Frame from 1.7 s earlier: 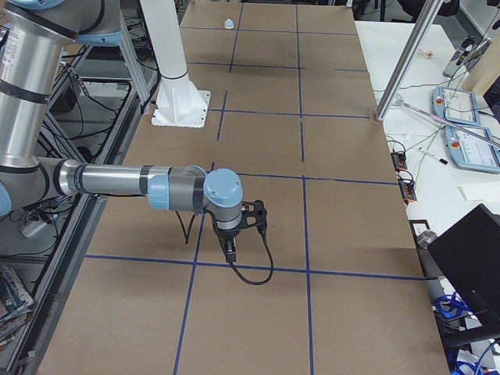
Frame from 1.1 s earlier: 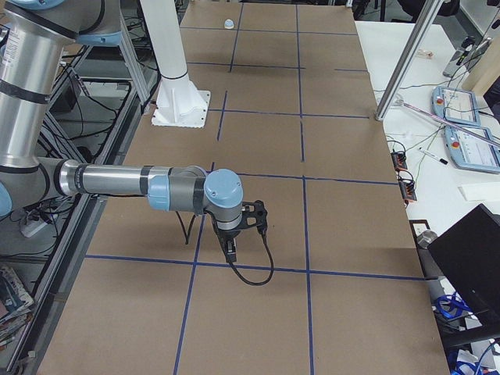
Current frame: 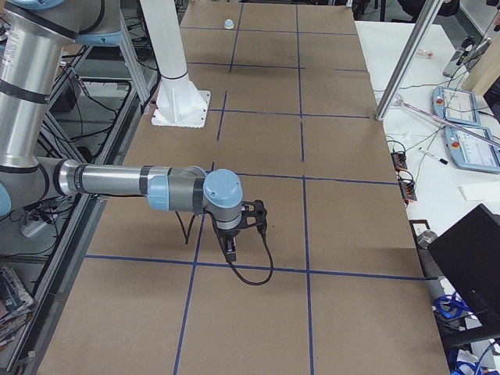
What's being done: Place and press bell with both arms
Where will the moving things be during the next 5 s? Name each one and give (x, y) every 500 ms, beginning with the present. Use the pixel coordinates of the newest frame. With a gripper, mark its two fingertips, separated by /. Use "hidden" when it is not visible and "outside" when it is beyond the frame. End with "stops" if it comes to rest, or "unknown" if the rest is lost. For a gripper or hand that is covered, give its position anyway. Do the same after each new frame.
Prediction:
robot's left gripper: outside outside (249, 4)/(246, 11) (240, 14)/(236, 20) (234, 20)/(230, 25) (232, 20)/(227, 26) (231, 20)/(226, 26) (230, 22)/(225, 27) (230, 23)/(225, 28) (231, 25)/(227, 29) (237, 27)/(233, 30)

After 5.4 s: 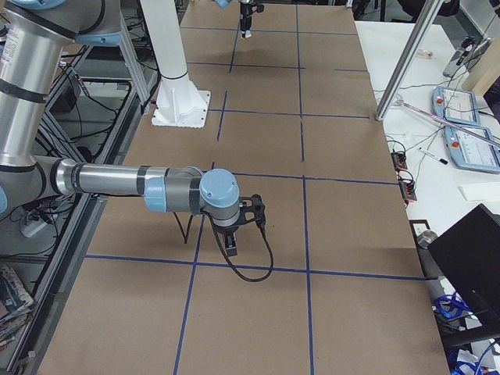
small blue and white bell: (246, 34) (253, 50) (260, 66) (265, 83) (270, 100) (274, 109) (277, 109) stops
robot's left gripper: (247, 36)/(244, 39) (259, 50)/(257, 53) (259, 67)/(258, 72) (259, 87)/(260, 94) (268, 102)/(269, 110) (273, 109)/(275, 117) (276, 108)/(278, 116) (274, 108)/(276, 118) (274, 103)/(277, 113) (274, 73)/(277, 81) (271, 49)/(273, 57)
robot's right gripper: (228, 223)/(232, 249) (228, 223)/(232, 249) (229, 222)/(233, 249) (229, 222)/(234, 249) (231, 221)/(236, 247) (233, 219)/(239, 245) (233, 218)/(240, 244) (234, 218)/(240, 244) (234, 217)/(240, 243) (252, 198)/(256, 223) (272, 152)/(274, 173)

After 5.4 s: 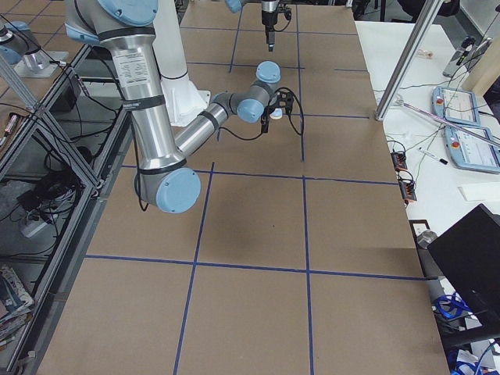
robot's left gripper: (268, 45)/(271, 53) (267, 44)/(269, 52) (264, 41)/(265, 48) (263, 40)/(264, 48) stops
robot's right gripper: (265, 115)/(264, 133) (265, 100)/(262, 113) (270, 106)/(269, 109) (274, 107)/(274, 107) (276, 107)/(276, 107) (277, 108)/(277, 108) (276, 110)/(276, 110) (276, 109)/(276, 109) (276, 103)/(276, 103) (271, 115)/(271, 117) (274, 127)/(274, 143)

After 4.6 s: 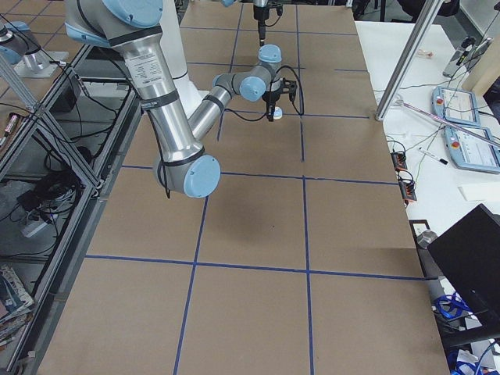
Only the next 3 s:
robot's left gripper: (261, 40)/(262, 47) (264, 34)/(263, 42) (275, 8)/(270, 16) outside outside outside outside
robot's right gripper: (271, 117)/(271, 122) (275, 132)/(276, 150) (274, 172)/(279, 193) (250, 213)/(255, 238) (238, 229)/(243, 256) stops

